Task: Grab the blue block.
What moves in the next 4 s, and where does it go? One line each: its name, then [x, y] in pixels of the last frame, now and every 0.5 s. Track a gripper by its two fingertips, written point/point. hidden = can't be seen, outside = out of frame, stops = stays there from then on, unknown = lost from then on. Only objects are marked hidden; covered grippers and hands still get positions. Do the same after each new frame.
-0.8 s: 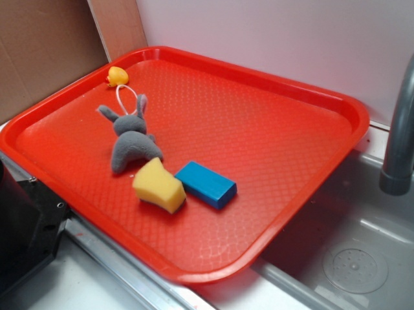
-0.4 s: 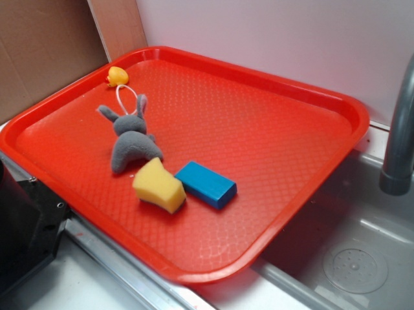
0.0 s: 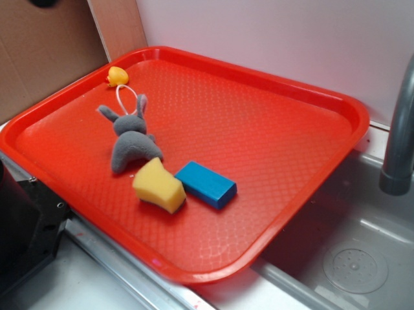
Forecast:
blue block: [206, 185] [206, 185] [206, 185] [206, 185] [206, 185] [203, 185] [184, 180] [139, 93] [87, 29]
yellow sponge: [159, 187] [159, 187] [159, 187] [159, 187] [159, 187] [158, 187] [137, 191] stops
robot's right gripper: outside/[55, 2] [155, 24]/[146, 48] [191, 73]/[150, 103] [209, 121]/[167, 161] [228, 172]/[193, 212] [229, 189]/[201, 223] [210, 178]/[187, 205] [180, 82]/[177, 106] [106, 20]/[125, 32]

